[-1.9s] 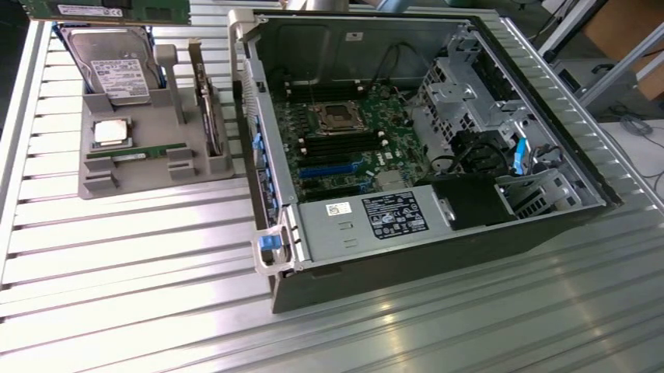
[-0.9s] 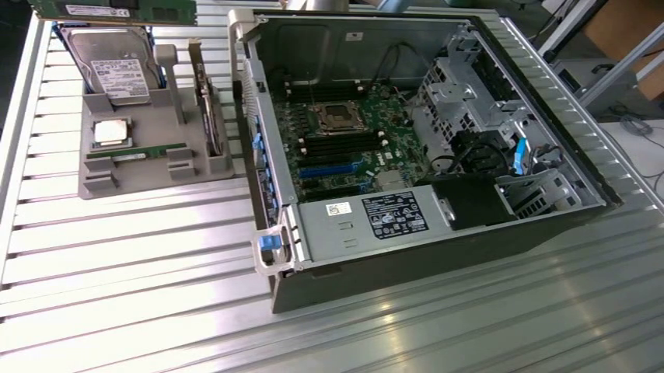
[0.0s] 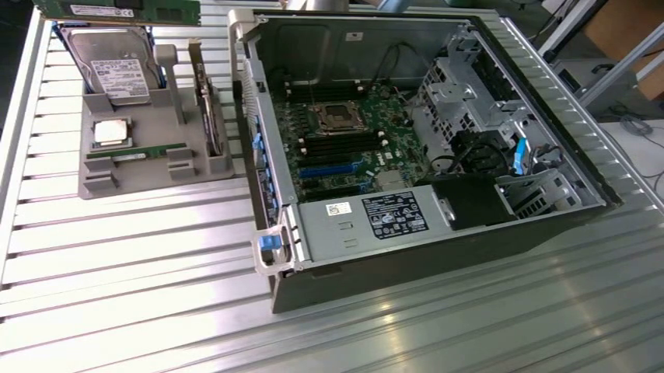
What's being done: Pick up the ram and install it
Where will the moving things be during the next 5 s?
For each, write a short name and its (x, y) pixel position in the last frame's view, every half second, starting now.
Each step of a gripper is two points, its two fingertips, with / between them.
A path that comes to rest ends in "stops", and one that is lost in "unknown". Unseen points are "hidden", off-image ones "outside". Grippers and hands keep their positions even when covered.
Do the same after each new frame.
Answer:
green RAM stick: (117, 9) (122, 10) (127, 10) (132, 10) (136, 10) (138, 10) (142, 11) (145, 11) (148, 11) (151, 11) (153, 12)
gripper: outside/(130, 1) outside/(135, 1) outside/(138, 1) outside/(143, 1) (146, 0)/(146, 1) (149, 0)/(149, 2) (152, 0)/(152, 2) (156, 1)/(156, 2) (158, 1)/(158, 3) (162, 2)/(162, 3) (164, 2)/(164, 3)

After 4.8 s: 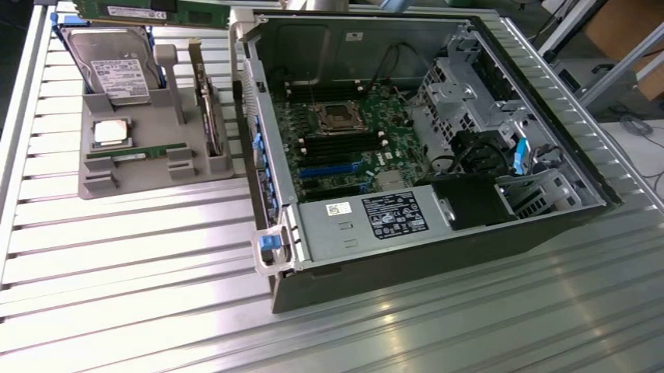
green RAM stick: (153, 11) (154, 12) (157, 12) (160, 12) (165, 13) (173, 15) (184, 17) (187, 18) (189, 18) (198, 19) (209, 20)
gripper: (163, 2)/(163, 3) (165, 2)/(165, 4) (168, 3)/(168, 4) (170, 3)/(170, 5) (176, 4)/(176, 6) (181, 5)/(181, 7) (196, 7)/(196, 9) (198, 8)/(198, 10) (198, 8)/(199, 10) (207, 10)/(207, 11) (218, 11)/(218, 12)

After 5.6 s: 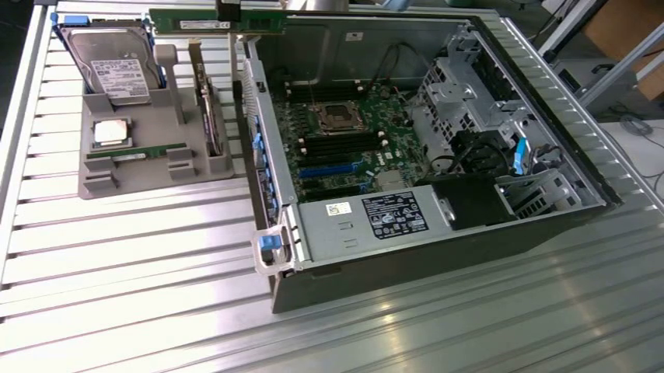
green RAM stick: (218, 22) (222, 29) (228, 33) (235, 34) (241, 35) (247, 36) (254, 36) (260, 36) (267, 36) (273, 36) (279, 37)
gripper: (226, 12)/(227, 13) (229, 22)/(230, 24) (238, 23)/(238, 25) (242, 24)/(243, 25) (248, 25)/(248, 26) (256, 26)/(256, 27) (260, 26)/(261, 27) (267, 27)/(267, 28) (273, 27)/(273, 28) (279, 27)/(279, 28) (285, 28)/(285, 29)

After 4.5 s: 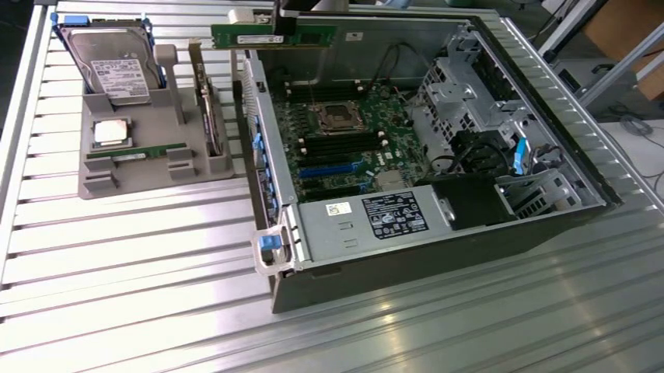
green RAM stick: (273, 36) (279, 37) (286, 37) (293, 37) (301, 37) (305, 38) (309, 38) (313, 38) (317, 39) (322, 39) (327, 39)
gripper: (279, 27)/(279, 28) (285, 28)/(285, 29) (290, 28)/(290, 29) (298, 28)/(298, 29) (306, 28)/(306, 30) (310, 29)/(311, 30) (314, 29)/(314, 30) (318, 29)/(319, 30) (323, 29)/(324, 30) (329, 30)/(330, 31) (334, 30)/(334, 31)

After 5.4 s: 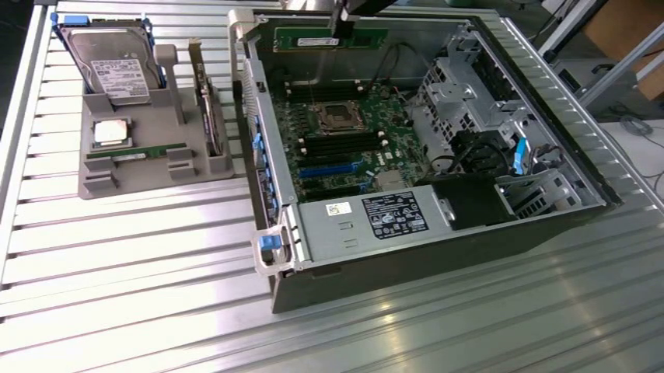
green RAM stick: (331, 39) (336, 40) (341, 40) (347, 41) (352, 42) (357, 42) (361, 43) (366, 43) (370, 44) (373, 45) (376, 45)
gripper: (337, 30)/(337, 31) (341, 31)/(342, 32) (347, 31)/(348, 32) (352, 32)/(353, 33) (357, 33)/(358, 34) (363, 33)/(363, 34) (368, 34)/(368, 35) (372, 35)/(373, 36) (375, 35)/(376, 36) (379, 35)/(380, 37) (382, 36)/(382, 37)

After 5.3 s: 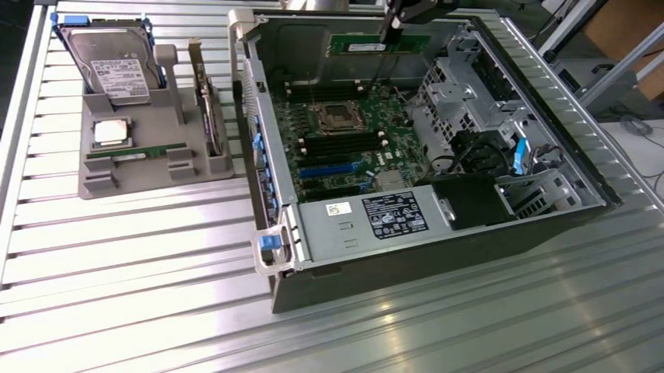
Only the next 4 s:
green RAM stick: (378, 46) (381, 47) (383, 50) (389, 51) (395, 52) (397, 52) (399, 52) stops
gripper: (384, 36)/(385, 37) (387, 38)/(388, 39) (387, 41)/(388, 42) (393, 42)/(393, 43) (400, 43)/(400, 44) (406, 44)/(407, 45) stops

